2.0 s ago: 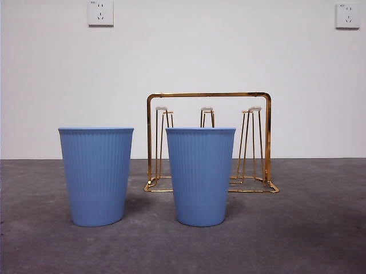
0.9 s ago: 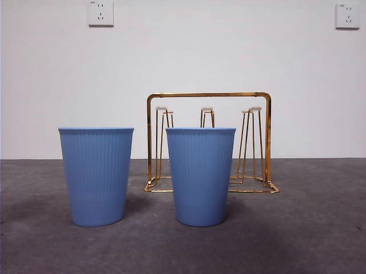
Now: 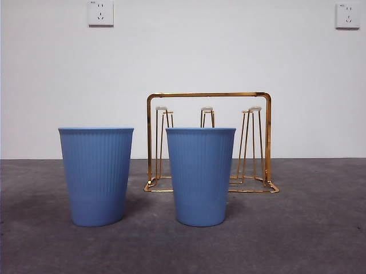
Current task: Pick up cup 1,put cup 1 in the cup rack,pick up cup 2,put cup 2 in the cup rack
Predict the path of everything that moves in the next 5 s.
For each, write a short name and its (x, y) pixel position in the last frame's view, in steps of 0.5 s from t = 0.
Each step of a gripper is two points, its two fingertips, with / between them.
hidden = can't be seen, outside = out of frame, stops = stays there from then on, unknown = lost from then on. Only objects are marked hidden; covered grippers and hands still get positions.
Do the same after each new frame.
blue ribbed cup: (201, 174) (201, 174) (201, 174) (201, 174) (204, 171) (224, 53) hidden hidden hidden hidden hidden
right gripper: outside outside (309, 4)/(322, 28) (231, 107)/(263, 124) (228, 143)/(236, 144) (253, 33)/(262, 37) outside outside outside outside outside

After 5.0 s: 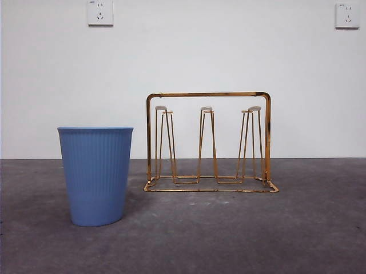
blue ribbed cup: hidden hidden hidden hidden hidden (248, 2) (256, 31) (260, 48) (253, 70) (257, 90) (260, 108)
left gripper: outside outside outside outside outside outside (234, 11)/(269, 1) (241, 28)/(275, 21) (235, 50)/(269, 45) (238, 71)/(272, 65) (240, 89)/(274, 84)

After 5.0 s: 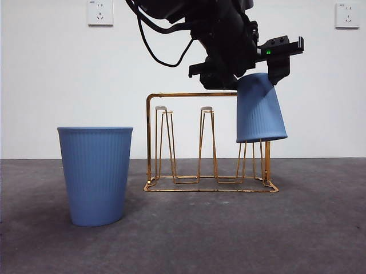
blue ribbed cup: (260, 109) (262, 133) (261, 139) (261, 139) (258, 139) stops
blue ribbed cup: (96, 174) (96, 174) (96, 174) (96, 174) (96, 174) (96, 174) (96, 174) (96, 174) (99, 168) (133, 97) hidden
left gripper: (240, 90)/(274, 85) (242, 109)/(277, 106) (240, 115)/(276, 113) (239, 124)/(281, 122) (242, 149)/(299, 142) (249, 166)/(315, 152) outside outside outside outside outside
right gripper: outside outside outside outside outside outside outside (113, 90)/(163, 118) (119, 144)/(145, 158) (156, 89)/(164, 93) outside

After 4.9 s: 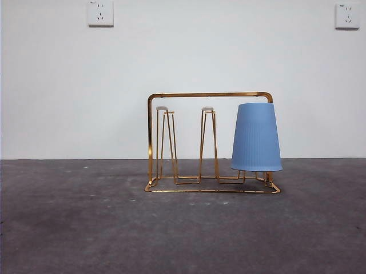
blue ribbed cup: hidden hidden hidden hidden hidden hidden hidden hidden (147, 25) (153, 40) (157, 71)
left gripper: outside outside outside outside outside outside outside outside (127, 16)/(171, 10) (134, 34)/(177, 29) (138, 63)/(180, 63)

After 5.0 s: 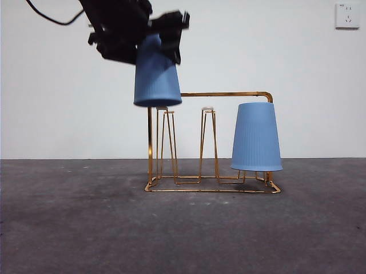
blue ribbed cup: (157, 72) (159, 95) (157, 115) (157, 127) (157, 138) stops
left gripper: (138, 64)/(180, 64) (142, 87)/(183, 88) (141, 106)/(180, 110) (140, 117)/(181, 122) (135, 130)/(178, 135) (119, 149)/(167, 150) (73, 97)/(124, 97) outside outside outside outside

